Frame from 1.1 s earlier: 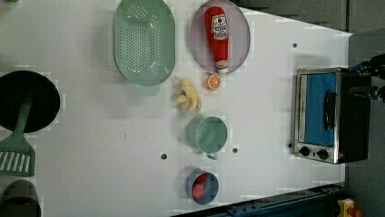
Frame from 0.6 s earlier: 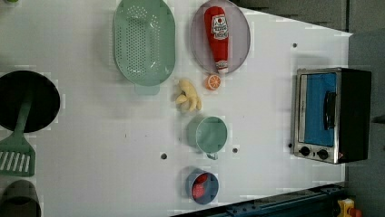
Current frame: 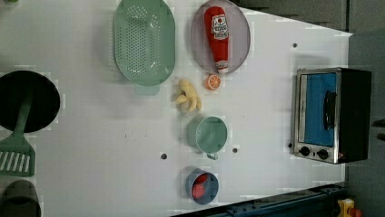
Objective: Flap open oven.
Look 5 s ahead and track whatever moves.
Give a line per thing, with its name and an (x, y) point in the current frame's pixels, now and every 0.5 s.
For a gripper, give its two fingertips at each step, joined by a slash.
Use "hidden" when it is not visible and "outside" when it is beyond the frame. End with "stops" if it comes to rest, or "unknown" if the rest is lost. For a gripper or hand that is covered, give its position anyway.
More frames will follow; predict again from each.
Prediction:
blue oven door with black handle: (319, 110) (319, 110) (319, 110) (319, 110) (319, 110) (319, 110) (318, 110) (316, 110) (307, 109) (296, 109) (288, 108)
robot gripper: (373, 123)/(377, 137) (359, 132)/(361, 140) (352, 129)/(354, 134) (348, 122)/(349, 126) (343, 116)/(344, 119) (335, 115)/(336, 119) (328, 115)/(329, 118) (323, 113)/(324, 117) (304, 112)/(304, 115) (284, 111)/(284, 114) (274, 110)/(274, 113)

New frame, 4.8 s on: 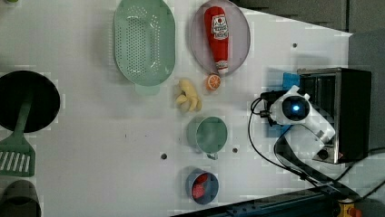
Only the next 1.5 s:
robot gripper: (274, 111)/(275, 114) (273, 108)/(274, 111) (289, 86)/(292, 90) (343, 92)/(345, 96)

